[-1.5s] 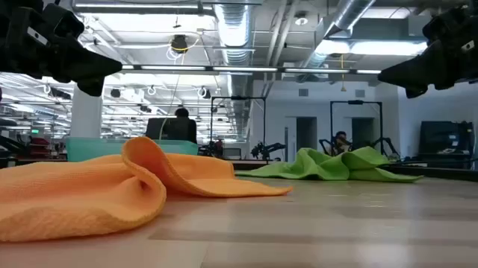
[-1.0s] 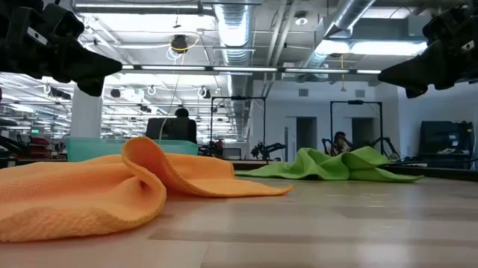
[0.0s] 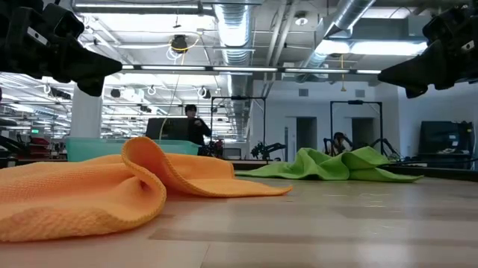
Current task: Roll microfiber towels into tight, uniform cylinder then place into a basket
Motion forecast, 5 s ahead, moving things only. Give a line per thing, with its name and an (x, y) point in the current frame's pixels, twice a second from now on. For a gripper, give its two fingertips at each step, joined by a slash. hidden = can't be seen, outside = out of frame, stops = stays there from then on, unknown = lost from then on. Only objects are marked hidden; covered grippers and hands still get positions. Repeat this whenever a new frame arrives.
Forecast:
robot's left gripper: (121, 67)/(121, 67) (121, 67)/(121, 67) (121, 67)/(121, 67) (121, 67)/(121, 67) (121, 67)/(121, 67) (121, 67)/(121, 67) (121, 67)/(121, 67) (121, 67)/(121, 67) (120, 74)/(120, 74) (124, 90)/(124, 90) (126, 89)/(126, 89)
robot's right gripper: (383, 70)/(379, 73) (383, 70)/(379, 73) (383, 70)/(379, 73) (383, 70)/(379, 73) (383, 70)/(379, 73) (383, 68)/(379, 71) (384, 18)/(380, 23) (387, 5)/(383, 12) outside/(370, 14) (345, 3)/(336, 19) (303, 51)/(295, 59)

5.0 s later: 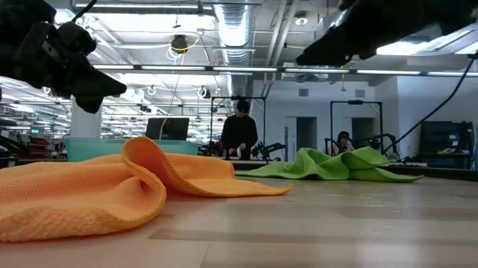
robot's left gripper: (126, 89)/(126, 89) (124, 88)/(124, 88) (124, 92)/(123, 92) (125, 90)/(125, 90) (128, 81)/(128, 81) (126, 80)/(125, 79) (131, 75)/(125, 67) (132, 68)/(125, 59) (129, 98)/(121, 89) (134, 141)/(120, 137) (107, 184)/(101, 186)
robot's right gripper: (303, 51)/(295, 59) (278, 95)/(262, 96) (285, 180)/(262, 168) (287, 195)/(263, 187) (264, 190)/(254, 188) (276, 185)/(276, 185) (299, 169)/(299, 169) (289, 165)/(289, 165) stops

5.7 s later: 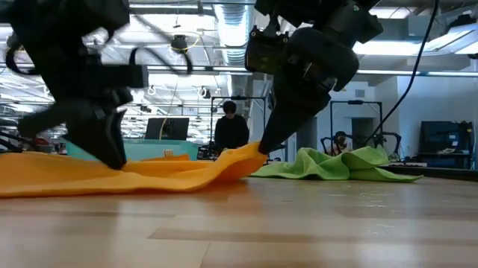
orange microfiber towel: (108, 175) (108, 175) (108, 175) (108, 176) (108, 176) (108, 176) (112, 175) (154, 140) (197, 105) (177, 128) (142, 165)
robot's left gripper: (125, 162)/(122, 166) (60, 120)/(49, 119) (27, 62)/(22, 60) (9, 97)/outside outside outside outside outside outside outside (55, 89)/(55, 89)
robot's right gripper: (261, 146)/(261, 146) (258, 147)/(258, 147) (263, 150)/(263, 150) (262, 150)/(262, 150) (262, 150)/(262, 150) (263, 150)/(263, 150) (293, 163)/(292, 163) (356, 134)/(354, 135) outside (306, 69)/(304, 70) (271, 134)/(271, 134)

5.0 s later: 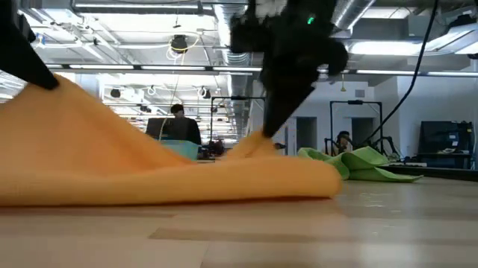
orange microfiber towel: (142, 165) (145, 168) (147, 167) (143, 168) (143, 171) (142, 173) (141, 176) (140, 178) (141, 179) (144, 180) (146, 182)
robot's left gripper: (55, 89)/(55, 89) (51, 131)/(51, 131) (48, 133)/(48, 133) (59, 133)/(59, 133) (51, 137)/(52, 138) (51, 137)/(55, 142) (64, 144)/(65, 147) (68, 143)/(68, 145) (75, 167)/(74, 169) (41, 188)/(35, 193) (116, 120)/(116, 121)
robot's right gripper: (271, 134)/(271, 134) (266, 135)/(267, 135) (255, 143)/(256, 143) (253, 143)/(254, 143) (254, 143)/(254, 143) (250, 142)/(251, 142) (249, 142)/(254, 142) (280, 123)/(282, 124) (269, 126)/(268, 131) (252, 106)/(249, 112) (262, 48)/(260, 55)

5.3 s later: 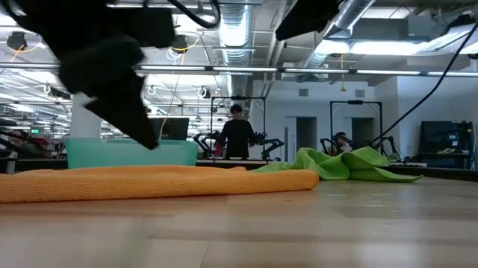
orange microfiber towel: (148, 182) (148, 182) (126, 193) (93, 197) (78, 195) (78, 194) (89, 193) (101, 192) stops
robot's left gripper: (158, 146)/(161, 150) (183, 173)/(185, 174) (87, 211)/(69, 212) outside outside (0, 182)/(0, 182) (83, 180)/(83, 180) (147, 148)/(147, 148) (102, 95)/(102, 95) (74, 132)/(74, 132) (74, 136)/(74, 136)
robot's right gripper: (277, 28)/(278, 33) (279, 66)/(280, 67) (277, 63)/(279, 64) (289, 71)/(291, 72) (289, 71)/(290, 72) (287, 71)/(288, 72) (280, 69)/(283, 70) (279, 80)/(282, 83) (216, 85)/(219, 88) (164, 111)/(165, 112) (156, 141)/(156, 141)

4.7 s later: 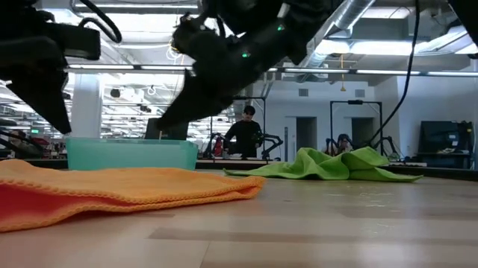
orange microfiber towel: (101, 192) (102, 192) (108, 191) (134, 194) (153, 199) stops
robot's left gripper: (69, 134)/(69, 134) (79, 136)/(79, 136) (86, 136)/(86, 136) (91, 134)/(91, 134) (100, 133)/(100, 133) (113, 140)/(113, 141) (132, 127)/(132, 125) (140, 48)/(119, 36) (92, 53)/(55, 36) (42, 112)/outside (28, 160)/outside
robot's right gripper: (152, 119)/(153, 120) (153, 151)/(153, 151) (175, 182)/(176, 182) (218, 189)/(218, 189) (236, 155)/(237, 155) (265, 92)/(265, 93) (301, 83)/(300, 84) (311, 57)/(308, 58) (299, 58)/(294, 60) (326, 21)/(302, 36) (343, 93)/(308, 98)

